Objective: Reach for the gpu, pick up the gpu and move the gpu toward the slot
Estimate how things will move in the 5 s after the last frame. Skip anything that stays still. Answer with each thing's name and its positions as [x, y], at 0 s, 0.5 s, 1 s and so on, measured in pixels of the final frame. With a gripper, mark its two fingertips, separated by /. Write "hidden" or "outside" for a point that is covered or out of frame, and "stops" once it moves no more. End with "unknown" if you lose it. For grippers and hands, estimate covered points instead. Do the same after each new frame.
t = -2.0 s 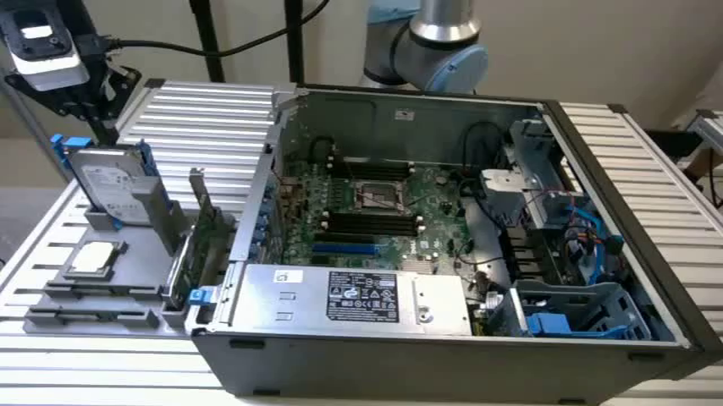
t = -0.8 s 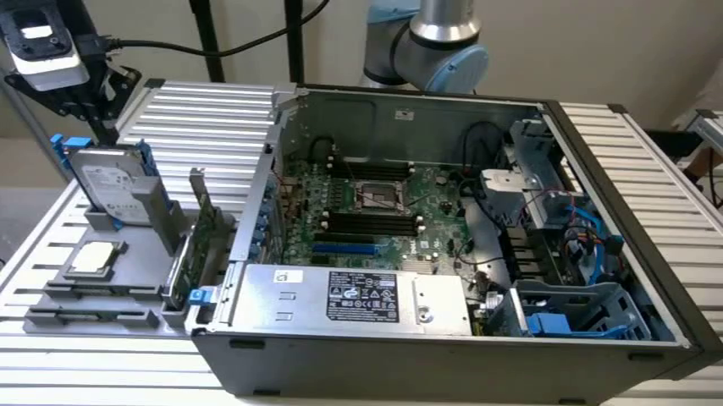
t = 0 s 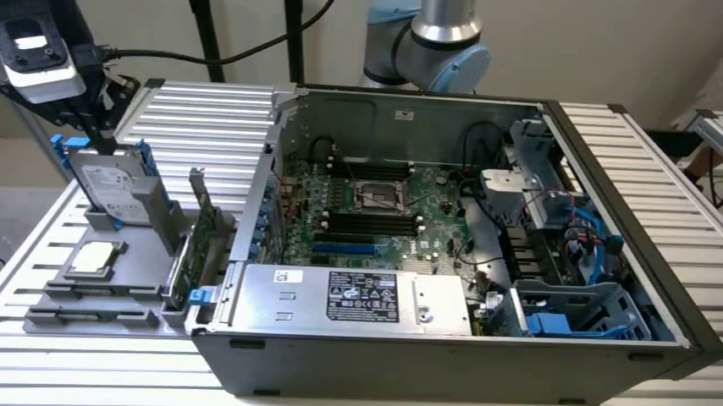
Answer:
gripper: [110, 153]/[110, 153] [115, 163]/[114, 163] [125, 171]/[124, 171] [140, 180]/[140, 180] [158, 188]/[157, 188] [176, 195]/[175, 195] [178, 195]/[177, 195] [178, 195]/[177, 195] [178, 195]/[177, 195] [186, 196]/[170, 195] [193, 195]/[161, 195]

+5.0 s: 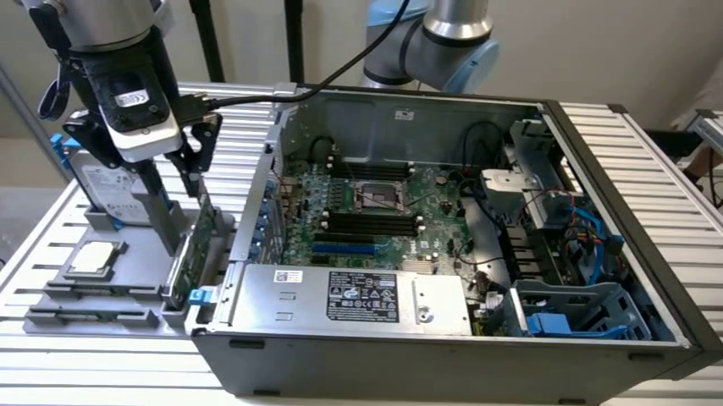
gripper: [193, 195]/[161, 195] [191, 200]/[157, 199] [189, 205]/[155, 204] [190, 210]/[156, 210] [189, 215]/[156, 215] [190, 221]/[157, 220] [190, 229]/[158, 229] [191, 237]/[159, 237] [195, 242]/[164, 242] [200, 247]/[169, 246] [202, 250]/[171, 249]

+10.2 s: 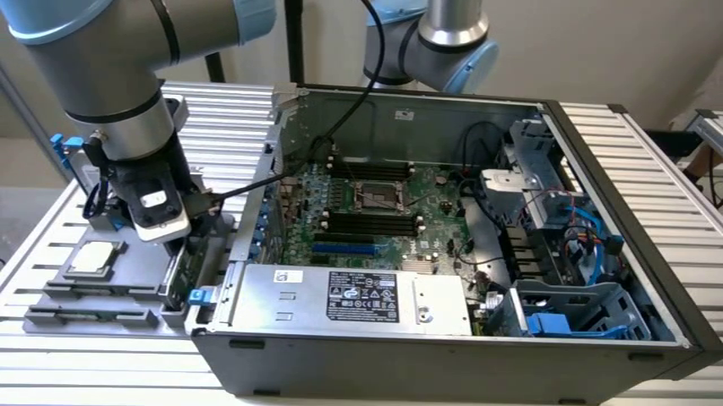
green graphics card: [191, 253] [191, 252] [190, 252] [190, 251] [188, 248] [187, 245] [182, 238] [177, 231] [172, 222] [167, 212] [163, 201]
gripper: [194, 252]/[181, 252] [194, 252]/[181, 251] [194, 252]/[181, 251] [193, 251]/[180, 250] [193, 250]/[180, 249] [191, 246]/[178, 245] [188, 238]/[174, 237] [182, 227]/[168, 226] [177, 215]/[162, 214] [171, 202]/[156, 202] [169, 190]/[153, 189]

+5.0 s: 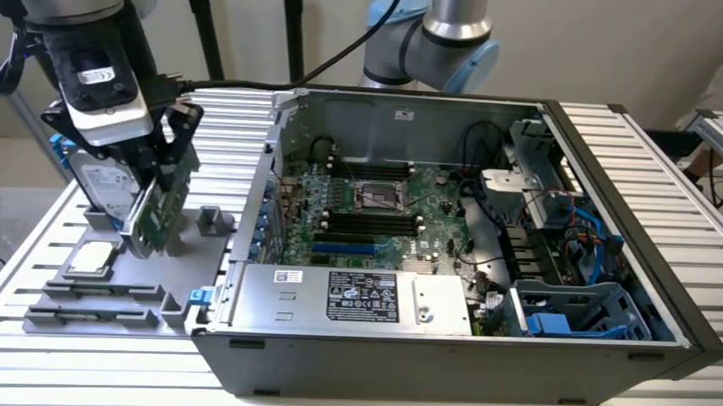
green graphics card: [163, 201] [173, 189] [182, 177] [198, 169] [219, 163] [239, 157] [261, 156] [284, 156] [308, 159] [334, 162] [358, 165]
gripper: [169, 190]/[153, 189] [176, 176]/[159, 176] [190, 163]/[173, 162] [208, 149]/[190, 148] [229, 137]/[211, 136] [252, 132]/[233, 131] [276, 133]/[258, 132] [301, 134]/[283, 133] [325, 135]/[307, 134] [348, 140]/[331, 138] [371, 145]/[354, 144]

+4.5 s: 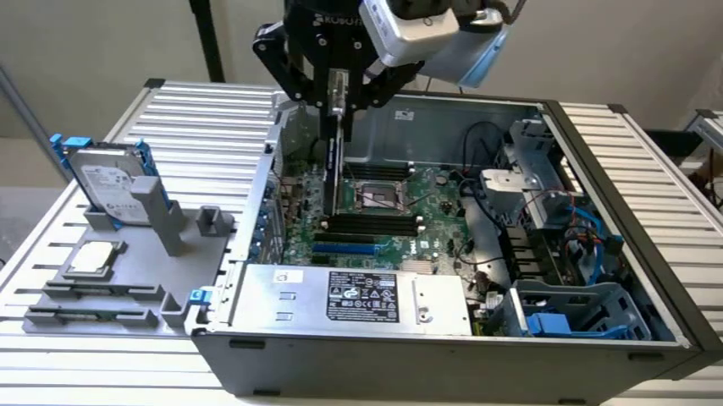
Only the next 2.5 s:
green graphics card: [334, 162] [358, 165] [377, 166] [389, 164] [400, 162] [411, 160]
gripper: [348, 140]/[331, 138] [371, 145]/[354, 144] [392, 147]/[375, 146] [405, 145]/[389, 144] [414, 142]/[398, 141] [421, 141]/[405, 140]

